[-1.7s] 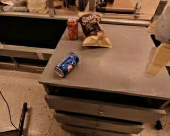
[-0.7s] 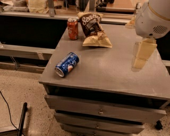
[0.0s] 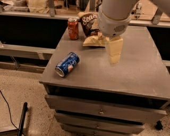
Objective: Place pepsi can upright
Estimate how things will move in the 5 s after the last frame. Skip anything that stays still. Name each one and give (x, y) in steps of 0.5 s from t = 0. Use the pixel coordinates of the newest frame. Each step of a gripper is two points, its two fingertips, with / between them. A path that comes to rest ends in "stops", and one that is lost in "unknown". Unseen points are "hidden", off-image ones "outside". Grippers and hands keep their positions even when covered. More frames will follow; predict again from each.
blue pepsi can: (67, 65) (67, 65) (67, 65) (67, 65) (67, 65) (67, 65) (67, 65) (67, 65) (67, 64) (69, 60) (77, 50)
robot gripper with yellow fingers: (114, 65)/(92, 29) (108, 65)/(82, 32) (102, 65)/(72, 35) (95, 65)/(59, 39) (84, 65)/(46, 44) (80, 68)/(43, 51) (78, 72)/(44, 56) (77, 75)/(48, 60) (73, 74)/(54, 63) (73, 69)/(60, 59) (80, 58)/(67, 48)

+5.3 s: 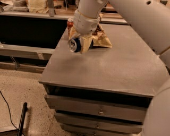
blue pepsi can: (80, 44) (86, 43) (93, 47) (93, 48) (94, 48) (95, 47) (96, 42) (96, 46) (97, 50) (98, 52) (99, 53)
robot gripper with yellow fingers: (82, 53)/(70, 41) (85, 51)/(76, 39) (90, 53)/(85, 40) (89, 53)/(86, 41) (89, 53)/(87, 42) (90, 51)/(88, 40) (91, 46)/(91, 36) (90, 49)/(91, 39) (91, 53)/(92, 43) (92, 55)/(92, 45) (93, 57)/(94, 46)

